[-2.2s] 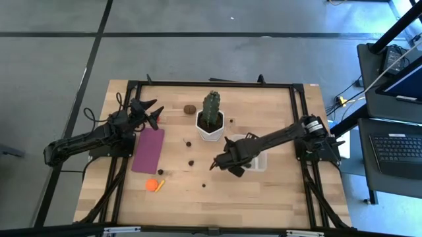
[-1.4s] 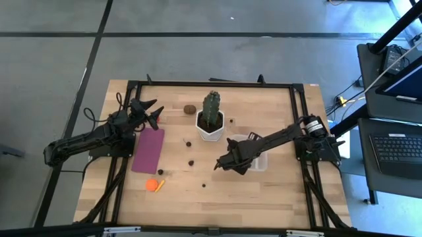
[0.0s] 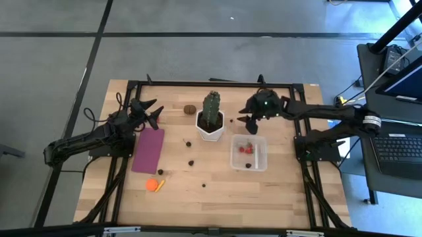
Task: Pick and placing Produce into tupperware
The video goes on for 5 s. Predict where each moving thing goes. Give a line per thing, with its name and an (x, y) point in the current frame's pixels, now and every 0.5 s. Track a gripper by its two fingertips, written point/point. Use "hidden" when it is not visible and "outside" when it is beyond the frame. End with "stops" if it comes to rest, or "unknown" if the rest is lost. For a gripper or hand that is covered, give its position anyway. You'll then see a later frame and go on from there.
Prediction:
robot's right gripper: (237, 119)/(239, 113) (237, 119)/(236, 112) (231, 118)/(230, 112) (231, 117)/(231, 111) (231, 117)/(231, 111) (230, 116)/(230, 110) (232, 114)/(232, 107) (236, 113)/(236, 107) (235, 113)/(236, 107) (235, 115)/(236, 109) (231, 119)/(231, 113)

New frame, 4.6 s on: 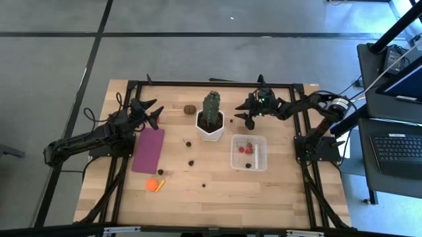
small dark blueberry: (231, 120) (231, 120) (231, 120) (231, 120) (231, 120) (233, 120) (238, 124) (244, 127) hidden hidden hidden
robot's right gripper: (234, 116)/(235, 110) (231, 120)/(231, 115) (231, 122)/(231, 116) (231, 123)/(231, 117) (231, 121)/(231, 118) (231, 121)/(231, 119) (231, 114)/(231, 112) (245, 123)/(245, 121) (250, 147)/(250, 145) (249, 153)/(250, 151) (248, 154)/(249, 151)

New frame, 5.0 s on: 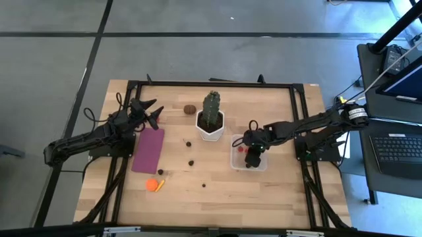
robot's left gripper: (157, 100)/(163, 106) (158, 101)/(164, 107) (168, 117)/(168, 127) (169, 119)/(170, 129) (173, 126)/(175, 135) (182, 129)/(183, 139) (187, 129)/(187, 140) (186, 131)/(187, 141) (187, 132)/(188, 142) (190, 137)/(191, 146) (190, 139)/(191, 148)
robot's right gripper: (248, 154)/(249, 151) (240, 154)/(241, 147) (246, 131)/(246, 123) (250, 120)/(252, 113) stops

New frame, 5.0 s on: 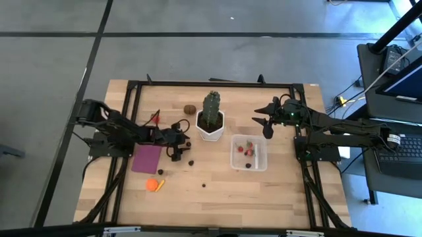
blackberry: (189, 144) (189, 144) (189, 144) (195, 146) (204, 149) (217, 149) (222, 140) (229, 144) (236, 149) (244, 153) (242, 155)
robot's left gripper: (190, 139)/(191, 148) (191, 139)/(192, 148) (191, 141)/(191, 147) (194, 142)/(194, 147) (208, 147)/(208, 151) (220, 146)/(220, 151) (224, 137)/(225, 141) (235, 137)/(236, 142) (244, 145)/(245, 149) (244, 149)/(244, 154) (243, 148)/(243, 154)

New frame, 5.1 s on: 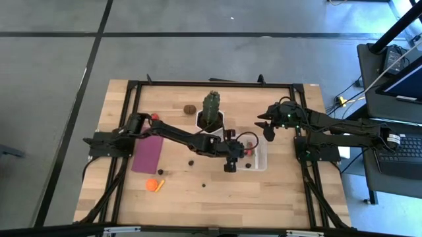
robot's left gripper: (241, 147)/(241, 152) (231, 144)/(232, 149) (214, 152)/(214, 155) (211, 158)/(211, 163) (210, 165)/(210, 174) (203, 155)/(205, 163) (202, 157)/(204, 164) (201, 160)/(203, 171) (196, 156)/(200, 166) (193, 156)/(197, 165) (193, 156)/(197, 165)

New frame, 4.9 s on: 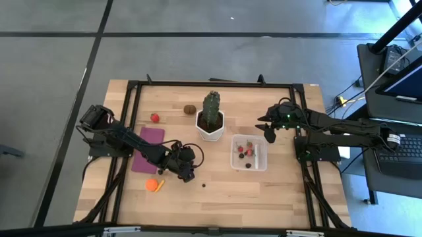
blackberry: (191, 163) (191, 163) (191, 163) (191, 163) (200, 160) (221, 155) (239, 151) (241, 155) (241, 165) stops
robot's left gripper: (193, 156)/(197, 165) (191, 155)/(195, 165) (191, 157)/(195, 166) (192, 159)/(194, 164) (199, 162)/(200, 166) (228, 151)/(228, 155) (243, 148)/(243, 152) (245, 151)/(245, 157) (240, 149)/(241, 156) (220, 160)/(219, 167) (211, 181)/(209, 188)

